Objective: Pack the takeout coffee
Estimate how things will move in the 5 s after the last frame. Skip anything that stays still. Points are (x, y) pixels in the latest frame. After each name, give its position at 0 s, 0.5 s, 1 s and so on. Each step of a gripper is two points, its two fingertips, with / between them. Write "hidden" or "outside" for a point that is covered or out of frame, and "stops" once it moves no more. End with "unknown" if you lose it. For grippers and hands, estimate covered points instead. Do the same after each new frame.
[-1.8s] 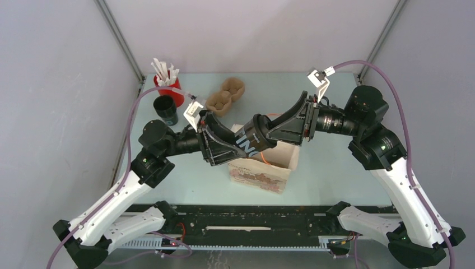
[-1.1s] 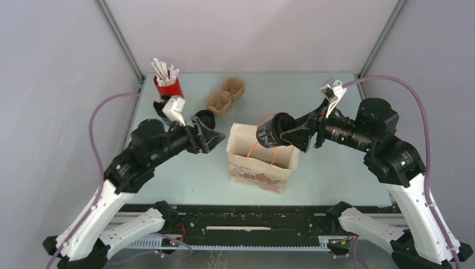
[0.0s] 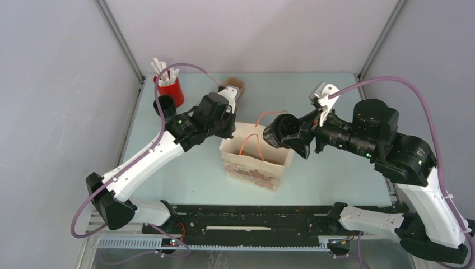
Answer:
black lidded coffee cup: (281, 132) (254, 152) (245, 171) (252, 163) hidden hidden hidden hidden hidden hidden hidden
paper bag with orange handles: (256, 157) (242, 158) (243, 158) (257, 151) (258, 130) (261, 139) (264, 146) (264, 148) stops
robot's left gripper: (234, 128)/(234, 128) (224, 128)/(224, 128) (217, 143)/(217, 143) (231, 130)/(231, 130) (235, 110)/(235, 110) (241, 121)/(241, 121) (237, 136)/(237, 136) (240, 142)/(240, 142) (242, 145)/(242, 145) (243, 149)/(243, 149) (239, 148)/(239, 148)
robot's right gripper: (283, 138)/(296, 121) (255, 162)/(265, 141) (238, 187)/(241, 166) (248, 176)/(252, 158) (262, 155)/(270, 138) (260, 150)/(266, 132) (262, 159)/(264, 141) (271, 168)/(270, 150) (272, 165)/(271, 148) (274, 164)/(272, 147) (278, 164)/(279, 146)

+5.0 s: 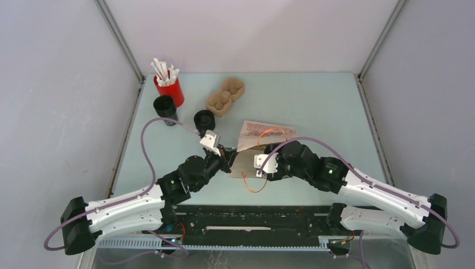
paper bag with orange handles: (263, 150) (263, 150) (263, 146) (261, 148) (259, 149) (257, 150) (254, 150) (252, 150) (250, 149) stops
robot's right gripper: (277, 164)/(278, 146) (270, 160)/(270, 143) (270, 155)/(268, 139) (269, 156)/(265, 140) (264, 151)/(261, 135) (259, 152)/(256, 136) (257, 149)/(255, 133) (255, 147)/(253, 131) (254, 148)/(252, 132) (254, 152)/(251, 133) (253, 148)/(251, 132)

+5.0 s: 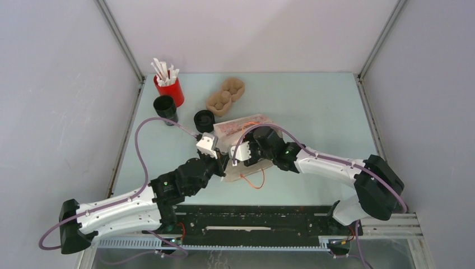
black lidded coffee cup: hidden hidden hidden hidden (252, 143) (248, 147) (241, 154) stops
paper bag with orange handles: (247, 148) (248, 147) (247, 145) (247, 146) (246, 147) (242, 149) (236, 152) (230, 152) stops
robot's left gripper: (231, 153)/(231, 153) (230, 152)/(230, 152) (227, 151)/(227, 151) (227, 149)/(227, 149) (224, 149)/(224, 149) (223, 147)/(223, 147) (211, 151)/(211, 150) (192, 149)/(202, 140) (145, 110)/(165, 101) (168, 70)/(179, 67) (168, 67)/(168, 67)
robot's right gripper: (253, 148)/(251, 132) (255, 147)/(255, 133) (249, 141)/(250, 131) (259, 154)/(261, 134) (256, 152)/(267, 127) (287, 122)/(312, 104) (285, 136)/(308, 118) (282, 139)/(303, 121) (276, 141)/(297, 123) (284, 143)/(306, 127) (281, 144)/(301, 127)

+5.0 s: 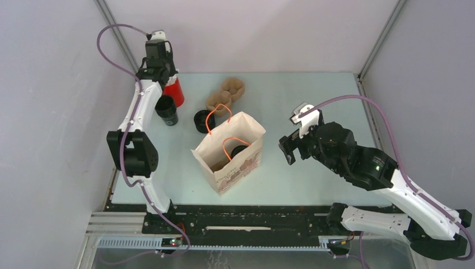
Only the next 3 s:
white wrapped straw: hidden (164, 82) (174, 127) (187, 141) (186, 144) (191, 147) hidden
robot's left gripper: (168, 68)/(169, 68) (144, 45)/(144, 45) (153, 129)/(153, 129) (180, 131)/(180, 131) (169, 133)/(169, 133) (180, 136)/(180, 136) (163, 125)/(181, 131)
robot's right gripper: (281, 144)/(302, 127) (284, 144)/(305, 128) (286, 148)/(307, 131) (287, 148)/(308, 132) (284, 149)/(305, 133) (284, 150)/(304, 134) (299, 143)/(321, 129)

